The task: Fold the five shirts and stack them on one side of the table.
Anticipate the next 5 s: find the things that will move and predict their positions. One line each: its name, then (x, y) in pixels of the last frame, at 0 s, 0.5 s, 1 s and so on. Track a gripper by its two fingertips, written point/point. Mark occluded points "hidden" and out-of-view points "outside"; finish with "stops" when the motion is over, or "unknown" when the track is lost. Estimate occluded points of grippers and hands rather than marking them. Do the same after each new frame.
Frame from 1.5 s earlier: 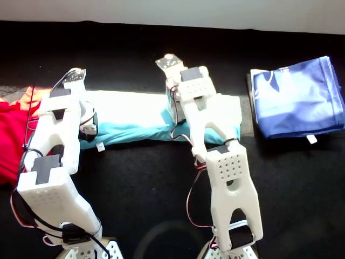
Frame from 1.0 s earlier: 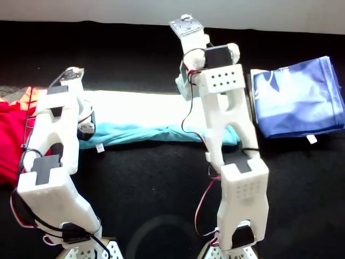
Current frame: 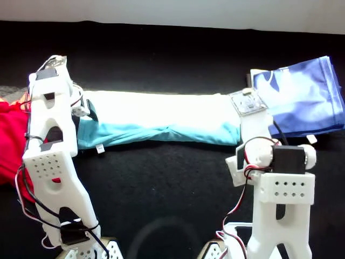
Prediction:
turquoise shirt: (159, 119) (157, 119) (156, 120) (154, 121) (177, 121) (183, 117) (185, 121) stops
left gripper: (98, 121)/(75, 124) (107, 119)/(91, 121) (116, 117)/(106, 117) (125, 114)/(121, 113) (189, 120)/(186, 117) (209, 119)/(205, 116) (203, 114)/(199, 111) (189, 110)/(185, 107) (200, 127)/(196, 124) (222, 144)/(218, 140) (179, 109)/(174, 107)
right gripper: (239, 163)/(247, 161) (247, 174)/(255, 173) (255, 185)/(262, 185) (263, 196)/(270, 196) (265, 194)/(273, 194) stops

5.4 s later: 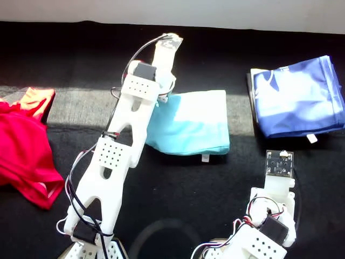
turquoise shirt: (187, 124) (187, 124) (187, 124) (187, 124) (187, 123) (184, 120) (185, 116) (206, 106) (253, 97) (282, 98) (293, 96)
left gripper: (161, 106)/(156, 104) (147, 96)/(143, 94) (118, 83)/(113, 82) (99, 119)/(93, 119) (100, 153)/(95, 153) stops
right gripper: (266, 193)/(274, 194) (261, 187)/(269, 187) (256, 166)/(264, 167) (236, 125)/(249, 125) (214, 114)/(232, 114) (208, 112)/(219, 111) (206, 106)/(212, 106) (224, 87)/(229, 87) (258, 77)/(264, 78) (297, 78)/(303, 79) (314, 81)/(320, 82)

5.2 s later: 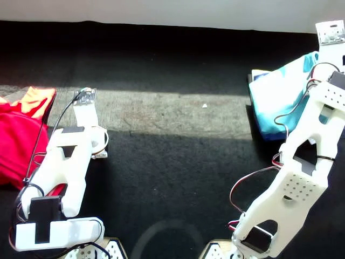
turquoise shirt: (294, 96) (299, 97) (302, 98) stops
left gripper: (102, 155)/(96, 155) (102, 155)/(96, 155) (102, 155)/(96, 155) (102, 155)/(96, 155) (102, 155)/(96, 155) (102, 155)/(96, 155) (102, 155)/(96, 155) (58, 150)/(49, 151) outside outside outside
right gripper: (319, 84)/(325, 85) (325, 91)/(333, 94) (330, 80)/(340, 84) (330, 69)/(339, 72) (325, 95)/(332, 97) outside outside (325, 56)/(333, 59) (298, 67)/(306, 70) (272, 112)/(280, 114) (264, 126)/(273, 127)

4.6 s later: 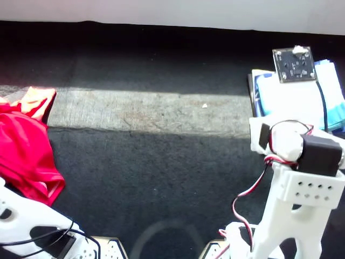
red shirt: (23, 146) (23, 144) (24, 143) (31, 142) (64, 145) (97, 148) (104, 154) (94, 163) (82, 170) (69, 172) (69, 172)
left gripper: outside outside outside outside outside (92, 86)/(84, 85) (74, 98)/(66, 97) (44, 119)/(37, 117) (19, 135)/(13, 133) outside outside
right gripper: (267, 123)/(275, 125) (264, 126)/(272, 128) (260, 130)/(269, 131) (256, 132)/(265, 133) (250, 131)/(259, 132) (244, 131)/(254, 131) (218, 141)/(229, 138) (179, 158)/(193, 151) (146, 175)/(161, 164) (133, 189)/(150, 175) (127, 203)/(144, 186)

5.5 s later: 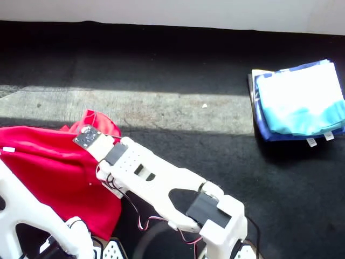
red shirt: (69, 172) (80, 166) (92, 160) (107, 150) (136, 124) (164, 97) (173, 111) (182, 124) (176, 135) (175, 138) (177, 132)
left gripper: outside outside outside (64, 123)/(58, 123) (79, 96)/(74, 95) (95, 69)/(89, 67) (114, 118)/(108, 115) (133, 166)/(127, 162) (133, 168)/(117, 157) (151, 187)/(131, 178) (156, 183)/(137, 177)
right gripper: (121, 193)/(126, 188) (141, 164)/(146, 161) (162, 136)/(167, 133) (186, 107)/(192, 105) (225, 77)/(231, 76) (264, 48)/(270, 48) (264, 77)/(271, 78) (265, 106)/(271, 107) (259, 119)/(265, 121) (263, 122)/(270, 124) (272, 111)/(279, 112)

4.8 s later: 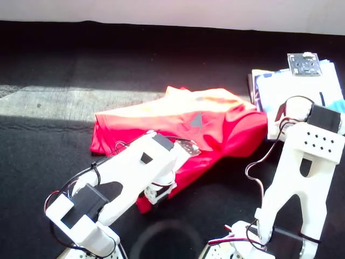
red shirt: (176, 139) (179, 121) (183, 104) (186, 86) (193, 93) (185, 92) (186, 103) (185, 130) (185, 153) (195, 154) (201, 168)
left gripper: (165, 201)/(143, 195) (143, 156)/(127, 151) (122, 112)/(111, 108) (100, 67)/(94, 64) (73, 64)/(66, 61) (47, 56)/(38, 41) (31, 67)/(21, 44) (20, 84)/(8, 58) (17, 98)/(4, 72) (17, 110)/(5, 85) (18, 122)/(7, 100)
right gripper: (267, 122)/(274, 124) (280, 94)/(287, 96) (292, 67)/(300, 67) (305, 39)/(313, 39) (322, 31)/(337, 28) (326, 38)/(343, 33) (336, 57)/(344, 50) (344, 85)/(344, 76) (344, 107)/(344, 97) (344, 125)/(344, 114) (344, 143)/(344, 132)

